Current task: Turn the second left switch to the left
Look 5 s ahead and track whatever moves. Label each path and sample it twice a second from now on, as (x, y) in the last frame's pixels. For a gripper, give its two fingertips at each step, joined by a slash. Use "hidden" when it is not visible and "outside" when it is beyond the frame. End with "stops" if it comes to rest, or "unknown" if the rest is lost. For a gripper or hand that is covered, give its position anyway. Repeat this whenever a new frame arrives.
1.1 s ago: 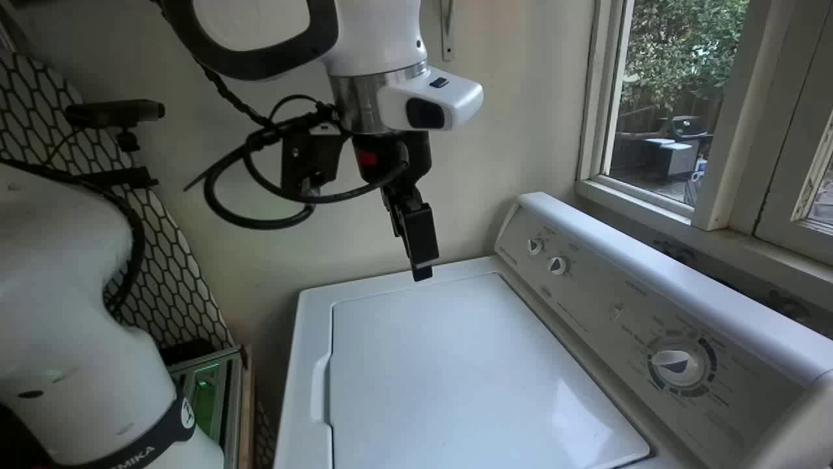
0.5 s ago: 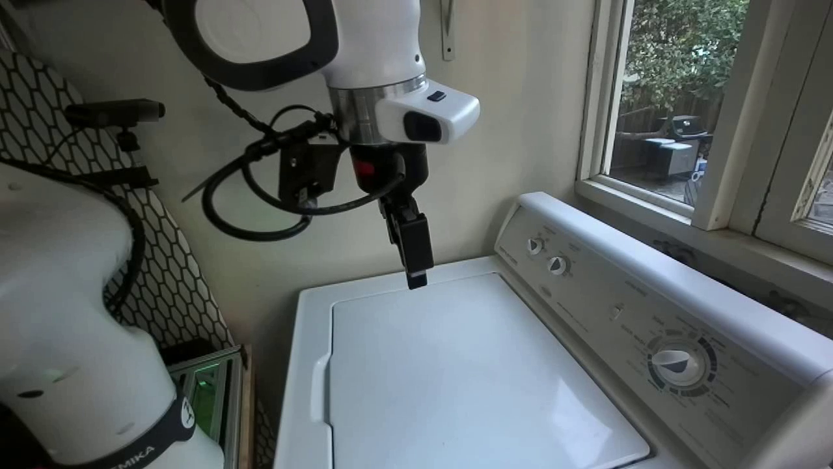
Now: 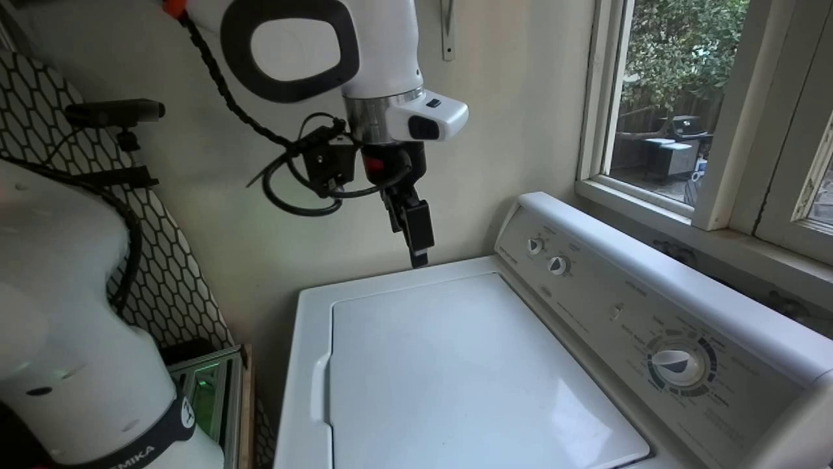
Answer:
gripper: (420, 266)/(400, 234) (447, 260)/(429, 236) (504, 254)/(480, 236) (533, 246)/(506, 231) (542, 247)/(514, 233) (552, 257)/(527, 243) (549, 264)/(528, 248) (559, 267)/(536, 249) (564, 267)/(544, 252) (561, 267)/(549, 258) (560, 268)/(549, 259)

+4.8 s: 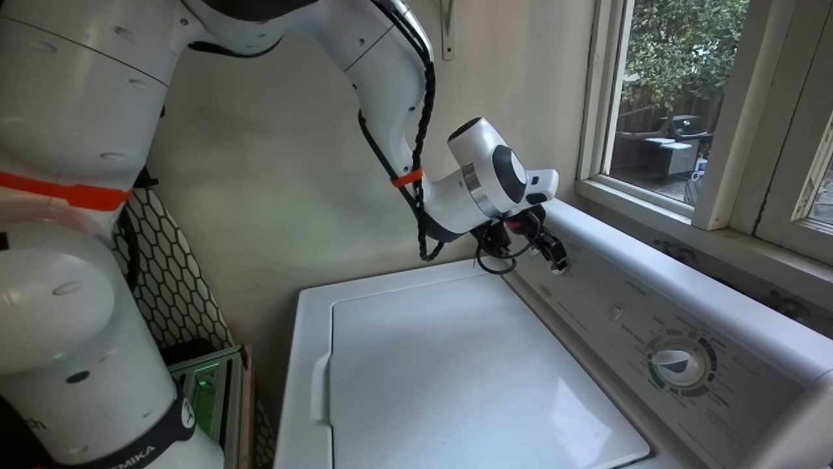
gripper: (563, 267)/(552, 258) (556, 266)/(546, 259) (555, 265)/(551, 262) (554, 264)/(550, 263) (554, 263)/(549, 263) (554, 262)/(549, 263) (554, 260)/(549, 264) (554, 259)/(550, 264) (553, 259)/(550, 264) (551, 241)/(540, 257) (563, 235)/(529, 262)

